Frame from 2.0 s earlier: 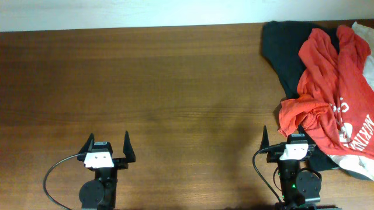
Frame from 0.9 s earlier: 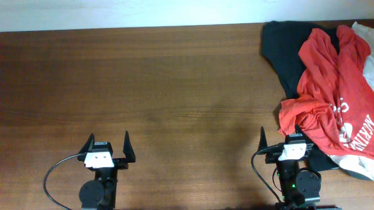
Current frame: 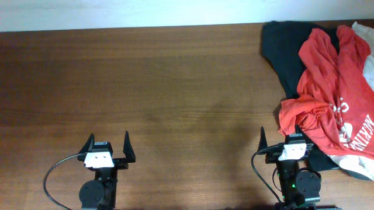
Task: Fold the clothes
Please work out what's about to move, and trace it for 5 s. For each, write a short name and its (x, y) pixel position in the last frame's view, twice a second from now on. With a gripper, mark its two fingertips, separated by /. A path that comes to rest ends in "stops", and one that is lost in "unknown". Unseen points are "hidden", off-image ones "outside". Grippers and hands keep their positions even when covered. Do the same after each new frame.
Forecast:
red printed T-shirt: (335, 98) (335, 98) (335, 98) (335, 98) (335, 98) (336, 97) (330, 91) (289, 90) (245, 105) (245, 105) (239, 103)
robot's left gripper: (93, 135)/(124, 133) (93, 135)/(124, 133) (91, 131)/(124, 129) (101, 103)/(132, 104) (106, 97)/(137, 98) (106, 97)/(137, 98) (107, 98)/(137, 99) (106, 95)/(137, 97) (117, 88)/(145, 92) (150, 108)/(172, 112) (153, 109)/(153, 109)
robot's right gripper: (263, 128)/(295, 125) (263, 128)/(295, 125) (263, 123)/(295, 120) (262, 92)/(295, 86) (310, 96)/(335, 108) (310, 108)/(311, 108) (309, 71)/(310, 71) (185, 90)/(186, 90) (224, 60)/(255, 59) (275, 67)/(306, 76) (274, 71)/(305, 79)

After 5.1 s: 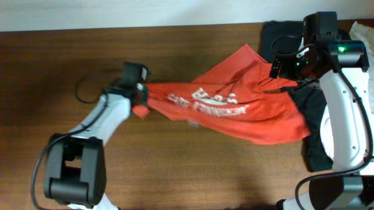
red printed T-shirt: (237, 102) (147, 85) (139, 83) (139, 83) (125, 90) (120, 96) (120, 96) (120, 96) (125, 89) (134, 77) (157, 60)
robot's left gripper: (133, 92)/(133, 92) (84, 77)/(111, 72) (134, 132)/(156, 117) (148, 124)/(148, 124) (83, 144)/(83, 144) (58, 150)/(58, 150) (59, 150)/(59, 150) (59, 150)/(59, 150) (59, 150)/(59, 150) (49, 122)/(49, 122) (6, 42)/(6, 42)
robot's right gripper: (274, 71)/(305, 79) (273, 74)/(306, 80) (273, 75)/(306, 81) (273, 76)/(305, 81) (252, 78)/(280, 84) (206, 86)/(229, 90) (204, 83)/(223, 91) (211, 84)/(214, 85) (213, 81)/(216, 82) (231, 67)/(231, 67) (313, 14)/(313, 14)

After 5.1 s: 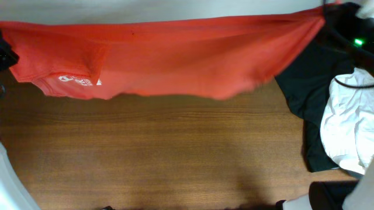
red printed T-shirt: (162, 56) (175, 72) (166, 9) (180, 39) (194, 70) (195, 92) (190, 96) (189, 85) stops
robot's left gripper: outside (36, 12)/(36, 12) outside (92, 53)/(92, 53) (119, 125)/(119, 125) (107, 145)/(107, 145) (96, 126)/(96, 126) (103, 91)/(103, 91) (104, 96)/(119, 87) (97, 113)/(114, 102) (100, 114)/(118, 104)
robot's right gripper: (332, 12)/(332, 12) outside outside (304, 45)/(304, 45) (294, 109)/(295, 109) (297, 142)/(297, 142) (291, 116)/(291, 116) (282, 81)/(282, 81) (272, 81)/(287, 87) (273, 98)/(286, 103) (276, 111)/(277, 111)

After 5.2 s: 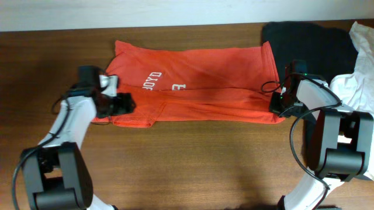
red printed T-shirt: (191, 85) (191, 85) (191, 85) (191, 85) (191, 85) (187, 100) (183, 111) stops
robot's left gripper: (115, 108)/(135, 105) (139, 115)/(156, 120) (147, 91)/(148, 91) (104, 91)/(132, 92) (90, 119)/(110, 111) (95, 133)/(95, 133) (76, 148)/(88, 140) (69, 86)/(87, 78) (102, 61)/(121, 58) (115, 70)/(118, 70) (117, 76)/(117, 76)
robot's right gripper: (278, 114)/(279, 114) (276, 114)/(287, 117) (276, 114)/(287, 117) (276, 114)/(287, 117) (276, 114)/(287, 117) (277, 123)/(286, 125) (272, 134)/(287, 138) (275, 101)/(304, 110) (275, 100)/(303, 108) (274, 100)/(302, 108) (270, 69)/(293, 75)

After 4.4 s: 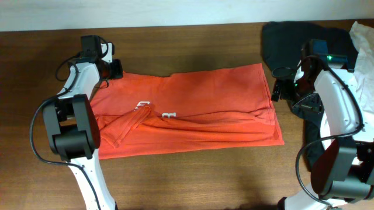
red printed T-shirt: (182, 113) (182, 113) (182, 113) (182, 113) (182, 114) (184, 124) (184, 131) stops
robot's left gripper: (113, 70)/(121, 69) (117, 75)/(117, 75) (118, 78)/(118, 78) (118, 79)/(118, 79) (117, 78)/(117, 78) (106, 100)/(106, 100) (110, 126)/(110, 126) (100, 137)/(112, 133) (88, 109)/(102, 104) (74, 105)/(88, 97) (78, 112)/(92, 104)
robot's right gripper: (274, 100)/(303, 109) (273, 79)/(298, 85) (247, 64)/(266, 67) (254, 64)/(255, 65) (261, 73)/(261, 73) (286, 94)/(286, 94) (288, 109)/(288, 109) (273, 121)/(297, 124) (278, 112)/(300, 117) (270, 112)/(291, 117) (262, 119)/(278, 120)

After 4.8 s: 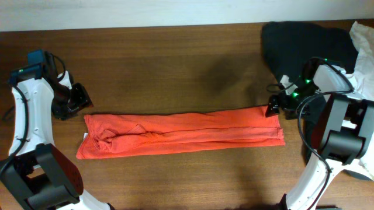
red printed T-shirt: (182, 132) (182, 132) (182, 132) (183, 132) (181, 131) (169, 132) (164, 133) (160, 135) stops
robot's right gripper: (266, 116)/(285, 119) (267, 122)/(278, 123) (268, 125)/(282, 127) (271, 127)/(271, 127) (259, 111)/(260, 111) (209, 117)/(209, 117) (189, 121)/(191, 121) (170, 131)/(189, 122) (203, 117)/(211, 114) (175, 130)/(182, 128) (189, 103)/(200, 99)

